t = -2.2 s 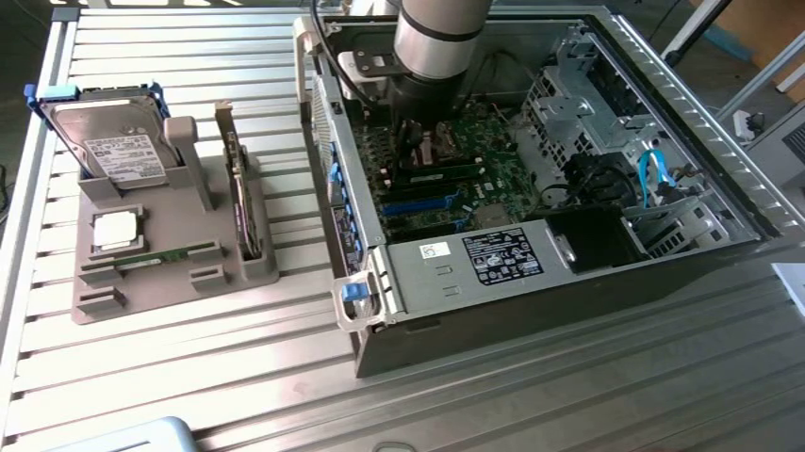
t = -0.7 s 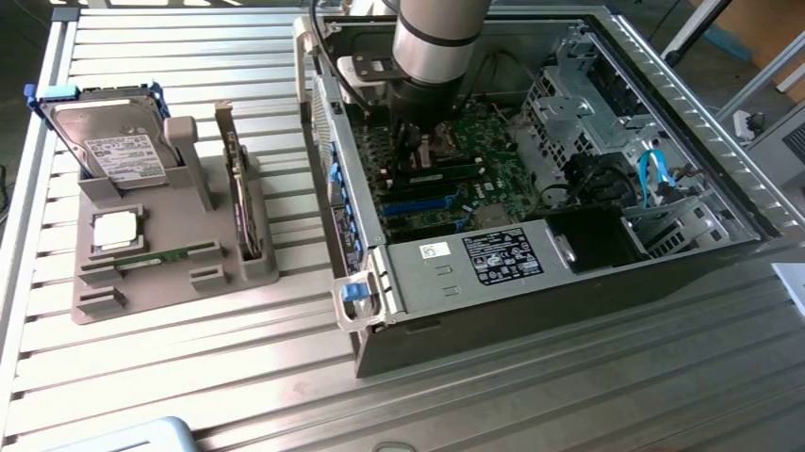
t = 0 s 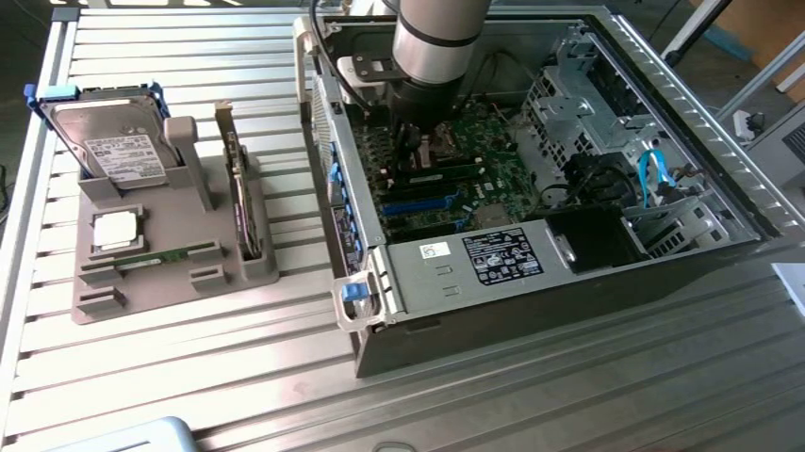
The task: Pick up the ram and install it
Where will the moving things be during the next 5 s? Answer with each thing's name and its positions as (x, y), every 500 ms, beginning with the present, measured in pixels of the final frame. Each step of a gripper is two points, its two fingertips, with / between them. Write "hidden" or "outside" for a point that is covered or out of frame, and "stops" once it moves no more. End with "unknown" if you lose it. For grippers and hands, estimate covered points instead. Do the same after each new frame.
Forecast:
black robot gripper: (395, 177)/(394, 172) (395, 177)/(394, 172) (395, 174)/(394, 169) (396, 168)/(395, 163) (397, 161)/(396, 156) (397, 156)/(395, 151) (396, 152)/(395, 147) (397, 148)/(396, 143) (400, 146)/(398, 141) (407, 144)/(405, 139) (415, 143)/(414, 138)

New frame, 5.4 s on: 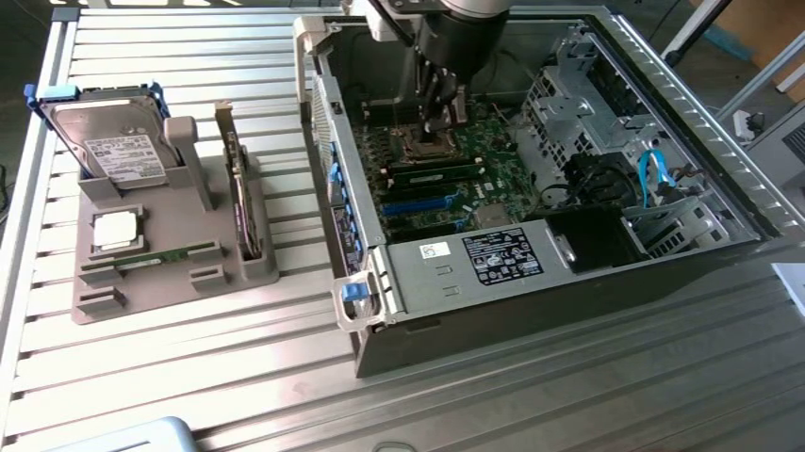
black robot gripper: (421, 142)/(420, 137) (431, 140)/(430, 135) (440, 139)/(439, 134) (449, 137)/(447, 132) (457, 136)/(456, 131) (463, 134)/(462, 129) (464, 132)/(463, 127) (466, 128)/(465, 123) (469, 125)/(467, 120) stops

